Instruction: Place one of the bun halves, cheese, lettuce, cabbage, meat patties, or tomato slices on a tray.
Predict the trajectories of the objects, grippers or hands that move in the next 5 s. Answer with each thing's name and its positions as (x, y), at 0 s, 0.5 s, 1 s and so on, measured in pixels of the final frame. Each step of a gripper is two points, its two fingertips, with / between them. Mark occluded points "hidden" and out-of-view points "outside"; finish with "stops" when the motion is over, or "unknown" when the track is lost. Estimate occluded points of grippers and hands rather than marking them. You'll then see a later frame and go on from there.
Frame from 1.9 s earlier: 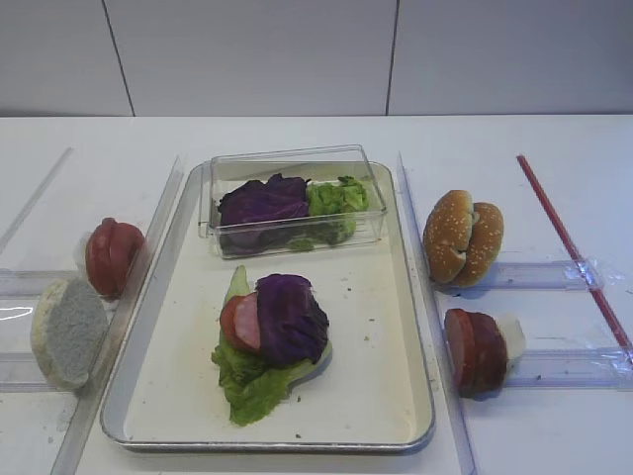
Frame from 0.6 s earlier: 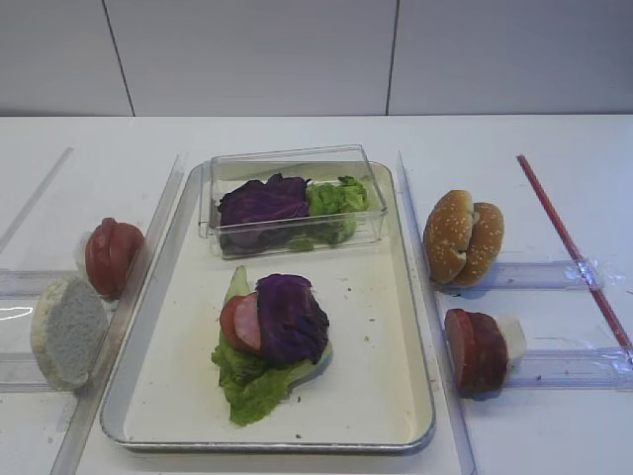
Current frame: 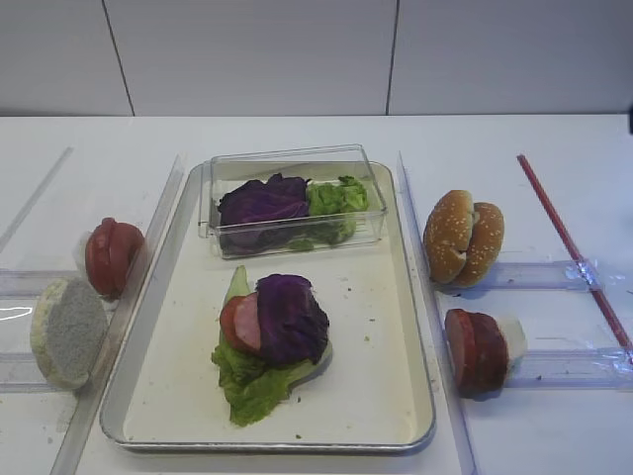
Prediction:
cracked sesame bun top: (448, 237) (448, 237) (448, 237) (448, 237) (448, 237) (448, 237) (442, 236) (439, 237) (438, 237) (437, 233) (428, 223)
robot's right gripper: outside (515, 133)/(582, 155) (422, 166)/(480, 181) (420, 186)/(476, 199) (410, 199)/(462, 213) (406, 214)/(456, 227) (403, 228)/(439, 237) (413, 231)/(433, 236) (417, 232)/(431, 235) (417, 229)/(430, 232) (409, 219)/(422, 222)

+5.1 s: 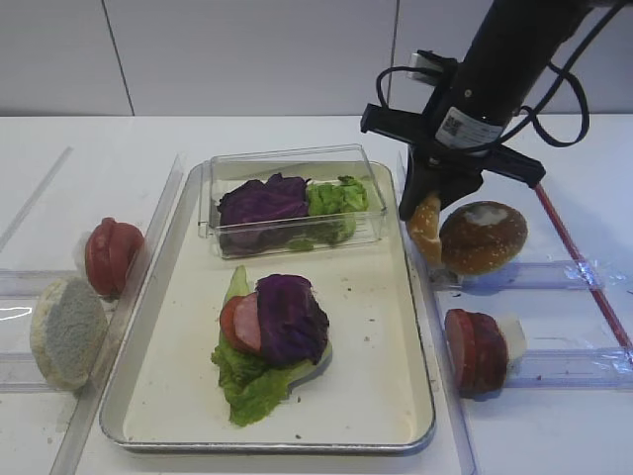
cracked sesame bun top: (425, 221) (415, 208) (396, 192) (341, 200) (269, 226) (213, 239) (204, 248) (241, 248) (275, 265) (271, 290) (270, 288)
sesame bun top with white patch: (483, 237) (471, 239) stops
robot's right gripper: (406, 218)/(419, 222) (397, 204)/(410, 209) (387, 173)/(400, 178) (319, 190)/(334, 194) (249, 222)/(266, 225) (184, 207)/(199, 210) (166, 233)/(178, 236) (218, 241)/(226, 247) (262, 245)/(267, 252) (266, 272)/(271, 278) (261, 260)/(266, 267)

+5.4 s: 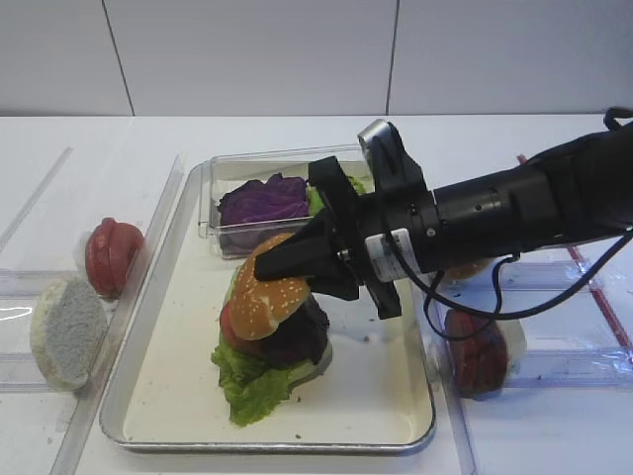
cracked sesame bun top: (269, 286) (263, 290) (263, 299) (265, 304) (268, 308) (271, 306) (274, 304) stops
robot's right gripper: (260, 269)/(265, 276) (256, 275)/(260, 281) (253, 273)/(263, 288) (253, 276)/(266, 296) (258, 287)/(275, 310) (266, 277)/(288, 297) (292, 274)/(318, 289) (341, 267)/(371, 277) (385, 181)/(418, 187) (455, 159)/(490, 157) (585, 106)/(624, 107)

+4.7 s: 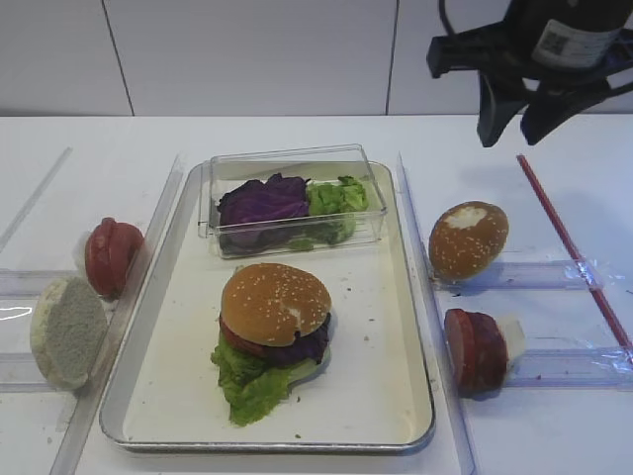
robot's right gripper: (491, 140)/(528, 137) outside outside outside outside outside stops

